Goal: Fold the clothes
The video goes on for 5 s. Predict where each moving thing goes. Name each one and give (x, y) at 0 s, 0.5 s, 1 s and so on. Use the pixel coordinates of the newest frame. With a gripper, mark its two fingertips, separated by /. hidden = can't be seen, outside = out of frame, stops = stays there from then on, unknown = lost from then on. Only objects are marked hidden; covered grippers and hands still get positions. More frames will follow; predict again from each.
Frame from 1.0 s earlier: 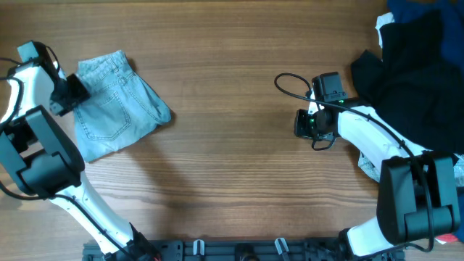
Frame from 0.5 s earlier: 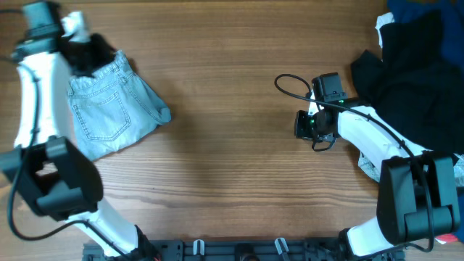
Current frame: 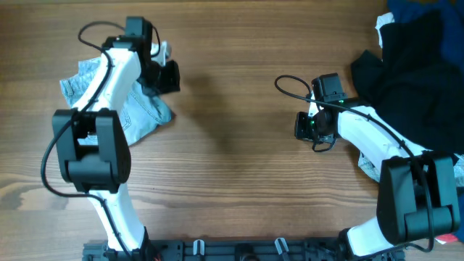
folded light blue denim shorts: (114, 104) (103, 102) (88, 102) (74, 102) stops
robot's left gripper: (177, 88)/(177, 88) (157, 110)/(157, 110) (116, 108)/(116, 108) (110, 108)/(110, 108) (136, 104)/(145, 101) (154, 127)/(188, 122) (144, 111)/(184, 109) (127, 139)/(170, 139) stops
robot's right gripper: (298, 134)/(302, 135) (298, 136)/(302, 137) (298, 136)/(302, 137) (298, 137)/(302, 138) (285, 132)/(314, 138) (286, 108)/(319, 114) (315, 101)/(354, 105) (331, 147)/(370, 152) (330, 149)/(368, 154) (332, 152)/(371, 156) (324, 144)/(363, 136)

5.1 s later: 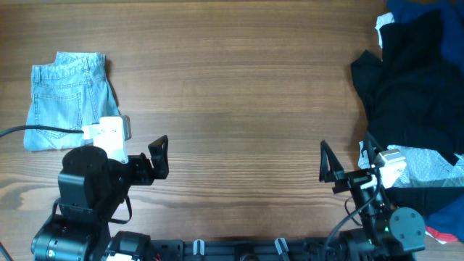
robot's left gripper: (127, 141)/(169, 141) (127, 141)/(169, 141) (127, 141)/(169, 141) (127, 141)/(169, 141) (127, 141)/(169, 141) (116, 158)/(159, 156) (132, 144)/(169, 146) (138, 136)/(176, 146) stops

